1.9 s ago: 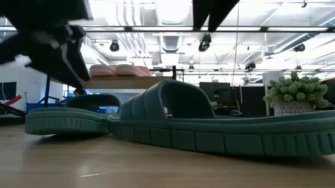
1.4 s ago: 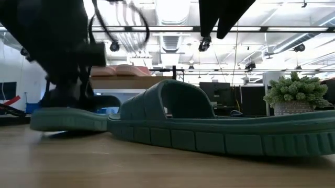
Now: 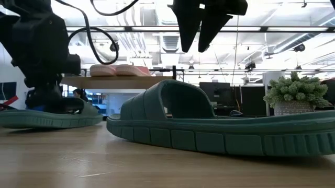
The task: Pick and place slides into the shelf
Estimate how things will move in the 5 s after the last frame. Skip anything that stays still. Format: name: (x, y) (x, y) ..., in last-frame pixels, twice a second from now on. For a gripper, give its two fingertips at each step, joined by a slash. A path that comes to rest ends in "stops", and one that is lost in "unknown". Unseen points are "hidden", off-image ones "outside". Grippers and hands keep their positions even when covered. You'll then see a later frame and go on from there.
green slide sandal: (215, 125) (215, 125) (215, 125) (215, 125) (215, 122) (161, 96) (128, 95) (107, 109) (103, 115) stops
robot's left gripper: (61, 103)/(62, 108) (70, 80)/(70, 81) (66, 65)/(65, 62) (65, 67)/(64, 64) (65, 67)/(64, 63) (63, 65)/(62, 61) (58, 47)/(56, 44) (56, 47)/(54, 44) (54, 50)/(52, 46) (54, 50)/(53, 46) (16, 36)/(11, 30)
robot's right gripper: (187, 52)/(200, 52) (201, 51)/(211, 53) (246, 78)/(231, 72) (200, 93)/(194, 83) (182, 110)/(177, 100) (146, 97)/(147, 97) (134, 101)/(135, 101) (119, 104)/(120, 103) (123, 106)/(130, 103) (106, 79)/(110, 83) (91, 100)/(91, 100)

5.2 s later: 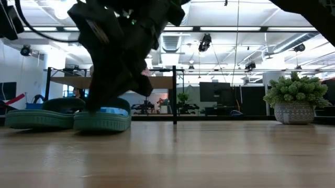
green slide sandal: (53, 115) (53, 115) (53, 115) (53, 115) (53, 115) (53, 115) (58, 115) (63, 115) (66, 115) stops
green slide sandal: (103, 115) (107, 114) (113, 114) stops
robot's left gripper: (10, 32)/(5, 24) (5, 35)/(1, 28) (8, 35)/(4, 28) (11, 55)/(9, 51) outside (5, 116)/(5, 116) (34, 121)/(34, 121) (51, 85)/(51, 85) (47, 93)/(47, 93) (45, 104)/(45, 104) (44, 122)/(44, 122)
robot's right gripper: (88, 108)/(88, 108) (86, 119)/(86, 119) (107, 123)/(107, 123) (96, 95)/(96, 95) (124, 53)/(124, 53) (131, 43)/(131, 43) (131, 45)/(131, 45) (132, 45)/(132, 45) (134, 47)/(134, 47) (136, 48)/(136, 48) (140, 51)/(140, 51)

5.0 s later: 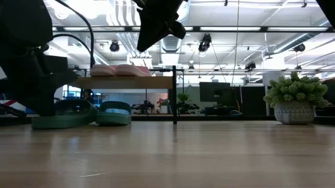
green slide sandal: (66, 115) (59, 115) stops
robot's left gripper: (44, 122)/(44, 122) (40, 107)/(40, 107) (69, 101)/(70, 101) (107, 104)/(108, 103) (116, 114)/(116, 114) (103, 109)/(103, 109) (120, 100)/(120, 100) (98, 115)/(98, 115) (106, 105)/(107, 105) (78, 94)/(78, 94) (48, 105)/(48, 105)
robot's right gripper: (140, 51)/(140, 51) (140, 51)/(140, 51) (139, 50)/(139, 50) (143, 51)/(143, 51) (150, 52)/(150, 52) stops

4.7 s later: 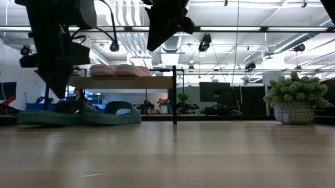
green slide sandal: (59, 115) (59, 116) (60, 116) (63, 115) (67, 115) (66, 115) (66, 115) (66, 115) (67, 115) (71, 115) (74, 115)
robot's left gripper: (63, 96)/(64, 96) (46, 112)/(47, 112) (51, 119)/(52, 119) (68, 119)/(68, 120) (83, 117)/(83, 117) (47, 113)/(48, 114) (41, 101)/(41, 101) (44, 104)/(44, 105) (45, 114)/(46, 115) (55, 118)/(55, 118) (69, 114)/(70, 114)

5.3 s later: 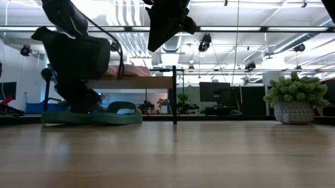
robot's left gripper: (77, 108)/(77, 108) (82, 99)/(83, 99) (53, 107)/(53, 107) (57, 115)/(58, 115) (75, 114)/(75, 114) (66, 96)/(66, 96) (51, 97)/(51, 97) (64, 105)/(65, 105) (58, 116)/(58, 116) (55, 108)/(55, 108) (46, 109)/(46, 109)
robot's right gripper: (151, 51)/(151, 51) (152, 51)/(152, 51) (156, 60)/(156, 60) stops

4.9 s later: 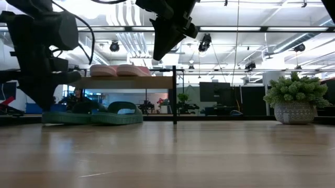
green slide sandal: (76, 114) (76, 114) (76, 114) (76, 114) (80, 114) (84, 114) stops
robot's left gripper: (48, 108)/(48, 108) (44, 103)/(45, 103) (36, 113)/(36, 113) (36, 120)/(36, 120) (50, 121)/(50, 121) (53, 119)/(53, 119) (96, 99)/(96, 99) (108, 118)/(108, 118) (119, 118)/(120, 118) (124, 81)/(125, 81) (104, 12)/(104, 12)
robot's right gripper: (157, 60)/(157, 60) (157, 61)/(157, 61) (161, 66)/(161, 66) (162, 68)/(162, 68) (162, 69)/(162, 69) (162, 69)/(162, 69) (162, 69)/(162, 69) (162, 69)/(162, 69) (163, 70)/(163, 70) (162, 66)/(162, 66) (177, 32)/(177, 32)

